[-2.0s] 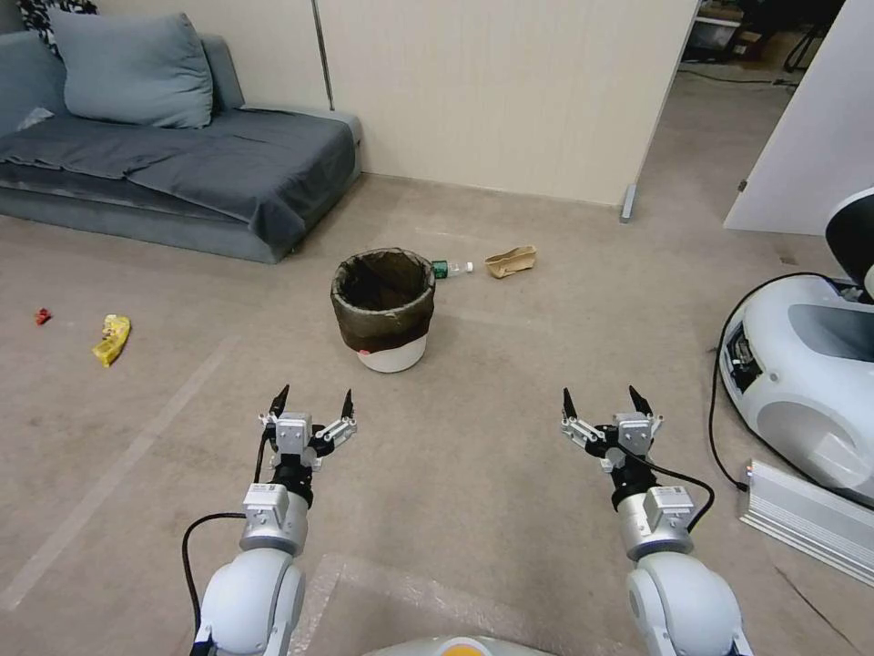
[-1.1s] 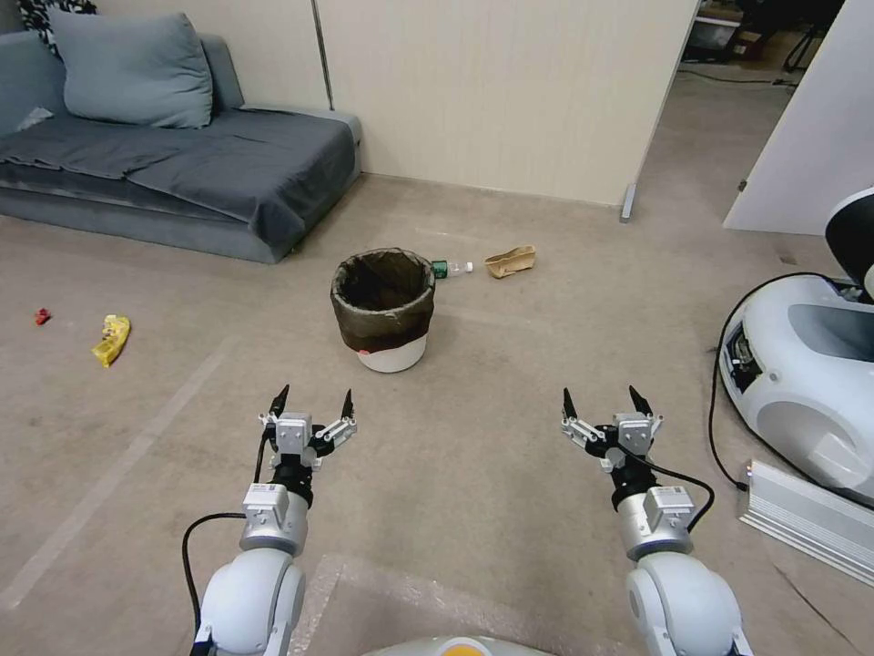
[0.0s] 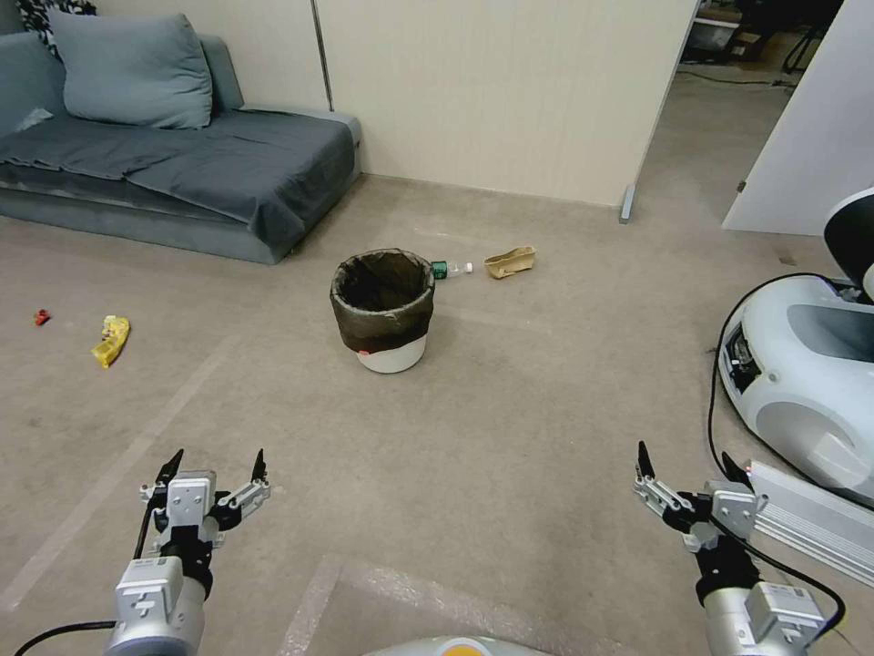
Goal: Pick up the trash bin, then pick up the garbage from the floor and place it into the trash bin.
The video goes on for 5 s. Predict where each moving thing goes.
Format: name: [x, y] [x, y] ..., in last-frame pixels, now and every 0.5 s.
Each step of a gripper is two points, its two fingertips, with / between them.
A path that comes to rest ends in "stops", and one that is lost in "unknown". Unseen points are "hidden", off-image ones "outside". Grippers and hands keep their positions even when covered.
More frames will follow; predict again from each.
white trash bin with black liner: [384, 309] [384, 309] [384, 309] [381, 318] [380, 329] [377, 346] [373, 366] [368, 389] [364, 415] [358, 443] [355, 468]
crumpled brown paper bag: [511, 261] [511, 261] [511, 261] [511, 268] [513, 276] [516, 286] [518, 298] [521, 314] [524, 329] [526, 346] [527, 360]
clear plastic bottle with green label: [448, 269] [448, 269] [448, 270] [446, 275] [447, 283] [447, 294] [447, 307] [448, 323] [448, 339] [448, 356] [447, 370]
robot's left gripper: [180, 454]/[260, 451] [185, 448]/[265, 444] [192, 443]/[271, 440] [188, 443]/[269, 440] [188, 441]/[268, 439] [188, 441]/[269, 439] [189, 441]/[269, 439] [189, 441]/[269, 439] [190, 443]/[270, 440] [190, 442]/[270, 440] [196, 439]/[274, 438]
robot's right gripper: [723, 455]/[642, 444] [716, 455]/[637, 446] [714, 455]/[634, 446] [708, 456]/[628, 449] stops

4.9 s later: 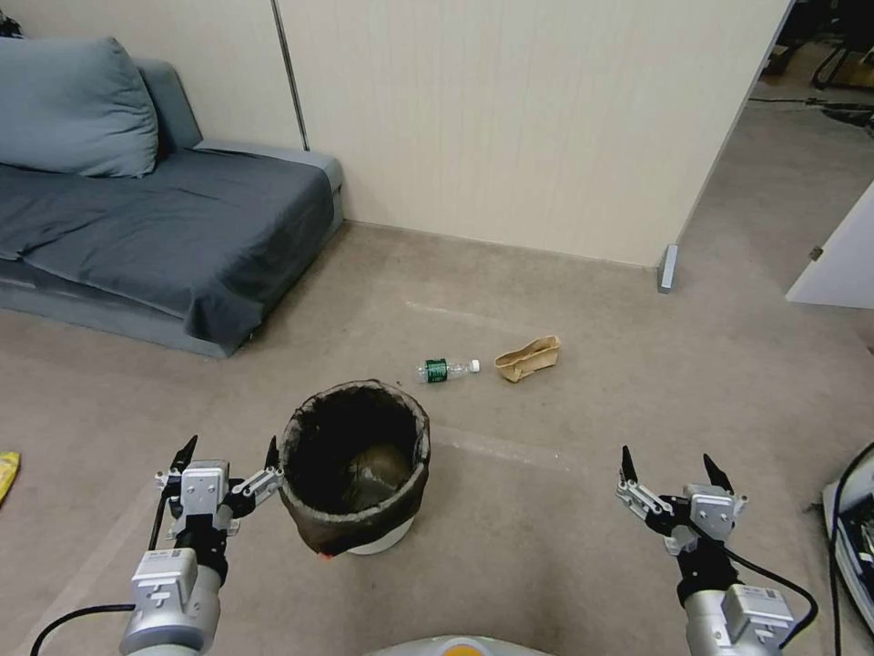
white trash bin with black liner: [355, 467] [355, 470] [355, 470] [353, 473] [350, 477] [354, 479] [355, 472] [345, 456] [330, 450] [321, 446] [323, 447]
crumpled brown paper bag: [527, 359] [529, 361] [529, 361] [529, 361] [529, 361] [529, 361] [529, 361] [529, 361] [529, 361] [529, 366] [532, 377]
clear plastic bottle with green label: [447, 369] [448, 372] [448, 372] [448, 372] [448, 372] [448, 372] [448, 372] [448, 372] [448, 372] [448, 377] [447, 389]
robot's left gripper: [194, 441]/[273, 438] [211, 434]/[282, 436] [242, 447]/[305, 449] [259, 456]/[318, 455] [270, 461]/[318, 460] [289, 461]/[306, 460] [290, 457]/[295, 457] [277, 422]/[280, 422] [251, 414]/[254, 414] [239, 419]/[242, 419] [243, 420]/[246, 420]
robot's right gripper: [705, 457]/[626, 449] [705, 458]/[627, 448] [698, 460]/[623, 448] [692, 466]/[617, 453] [694, 470]/[619, 456] [685, 471]/[610, 458] [686, 469]/[611, 456] [701, 460]/[625, 445] [706, 452]/[629, 436] [716, 454]/[637, 438] [715, 457]/[636, 441]

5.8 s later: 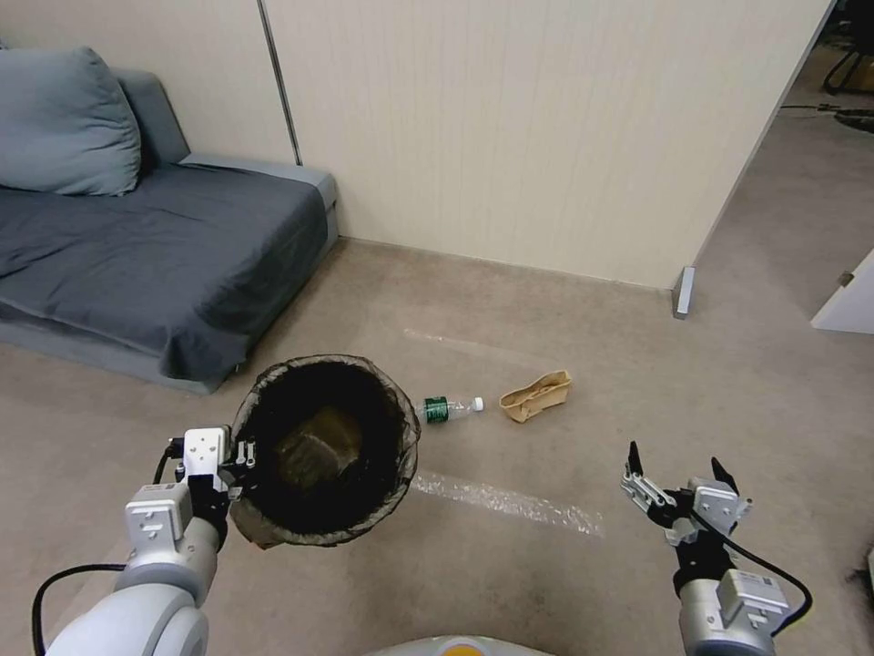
white trash bin with black liner: [325, 450] [321, 450] [318, 449] [319, 444] [322, 439] [322, 437] [316, 435] [309, 436] stops
crumpled brown paper bag: [535, 396] [539, 417] [543, 436] [545, 448] [545, 448] [545, 448] [545, 448] [545, 448] [545, 448] [547, 442] [555, 408]
clear plastic bottle with green label: [447, 409] [446, 430] [445, 450] [447, 462] stops
robot's left gripper: [243, 419]/[246, 419] [237, 420]/[240, 419] [236, 420]/[239, 420] [236, 417]/[239, 417] [242, 412]/[245, 412] [242, 400]/[245, 401] [231, 398]/[234, 398] [226, 399]/[229, 399] [228, 404]/[231, 404] stops
robot's right gripper: [713, 460]/[634, 444] [713, 460]/[634, 444] [712, 461]/[634, 445] [706, 455]/[632, 436] [655, 416]/[600, 393] [608, 421]/[563, 399] [570, 433]/[531, 405] [564, 443]/[527, 413] [562, 452]/[526, 422] [554, 455]/[529, 433] [548, 448]/[540, 442]

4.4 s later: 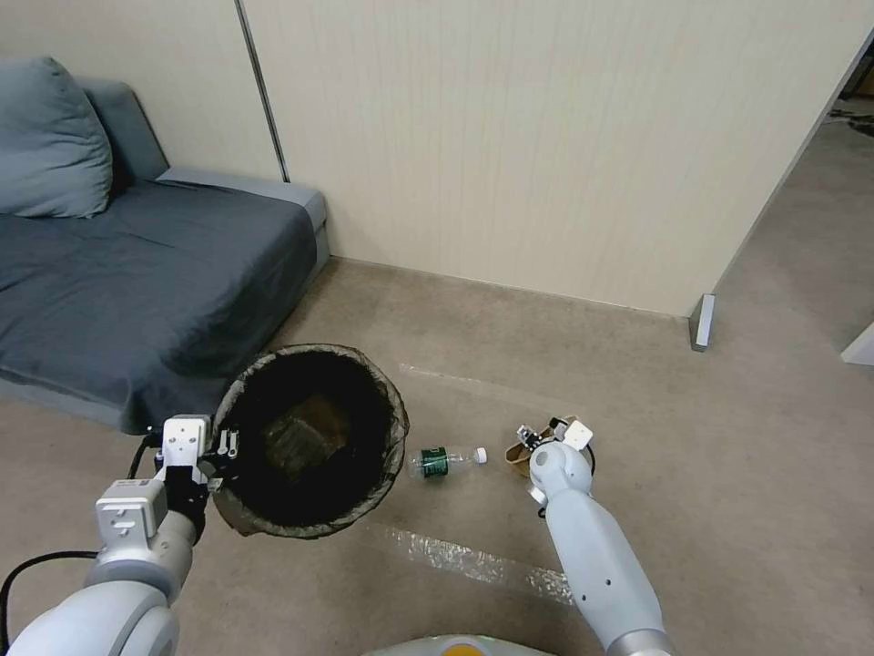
crumpled brown paper bag: [545, 448] [554, 415] [562, 381] [571, 347] [463, 305] [339, 331] [290, 377] [304, 416] [324, 463] [329, 471] [331, 470]
robot's right gripper: [556, 457]/[527, 431] [549, 449]/[538, 440] [551, 440]/[550, 439] [566, 351]/[566, 351] [472, 295]/[472, 295] [319, 330]/[319, 330] [278, 393]/[278, 393] [305, 389]/[295, 394] [334, 370]/[289, 393] [373, 311]/[306, 339] [478, 233]/[422, 254]

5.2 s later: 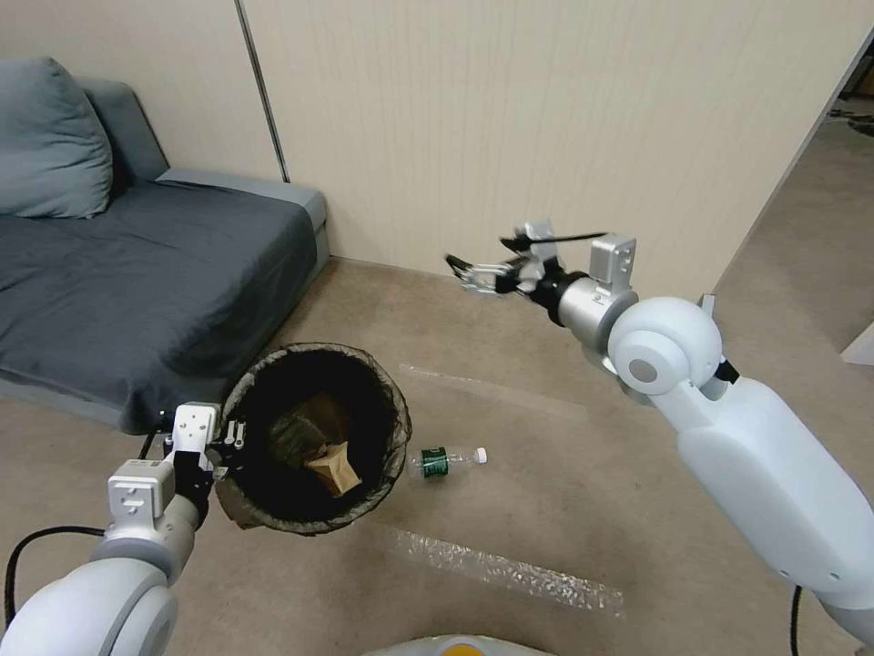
clear plastic bottle with green label: [447, 462] [447, 462] [447, 462] [447, 462] [447, 462] [447, 462] [447, 462] [447, 462] [441, 456] [440, 414] [419, 380]
robot's right gripper: [507, 246]/[455, 263] [513, 335]/[467, 340] [506, 375]/[474, 394] [487, 400]/[466, 432] [463, 431]/[456, 472] [449, 443]/[444, 487] [454, 436]/[444, 477] [460, 442]/[447, 482] [458, 454]/[451, 473] [451, 436]/[446, 446] [497, 340]/[488, 348]

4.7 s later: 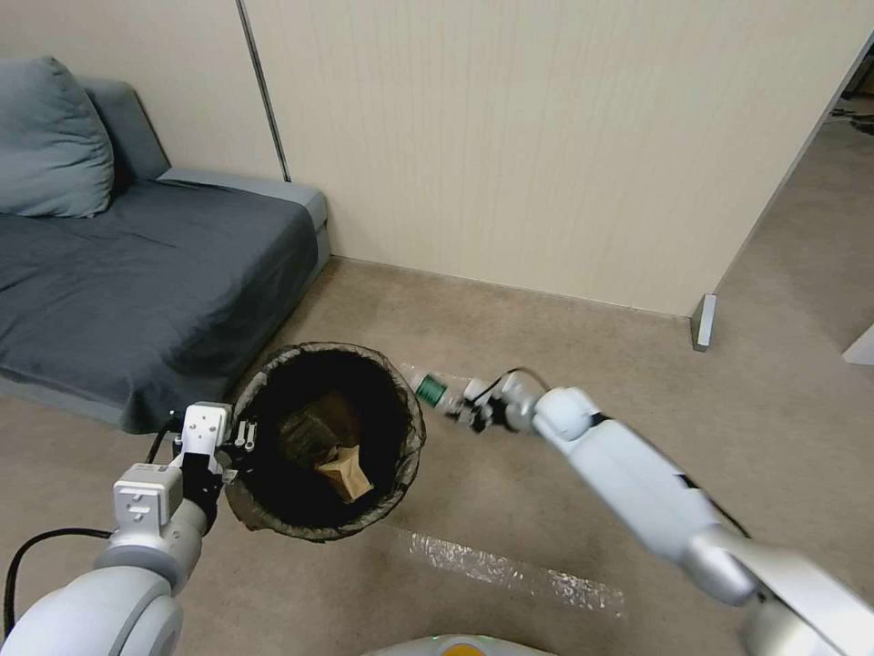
crumpled brown paper bag: [344, 473] [348, 474] [351, 476] [354, 477] [355, 474] [355, 477] [345, 481] [339, 484] [334, 486] stops
clear plastic bottle with green label: [440, 396] [405, 370] [369, 343] [343, 344] [348, 370] [366, 425] [361, 446] [358, 455] stops
robot's right gripper: [461, 394]/[454, 403] [500, 303]/[490, 313] [429, 305]/[419, 320] [366, 365]/[356, 382] [373, 382]/[362, 401] [382, 381]/[350, 437] [412, 345]/[369, 410] [566, 264]/[499, 303] [729, 354]/[637, 362] [726, 411]/[632, 411] [727, 409]/[634, 409]

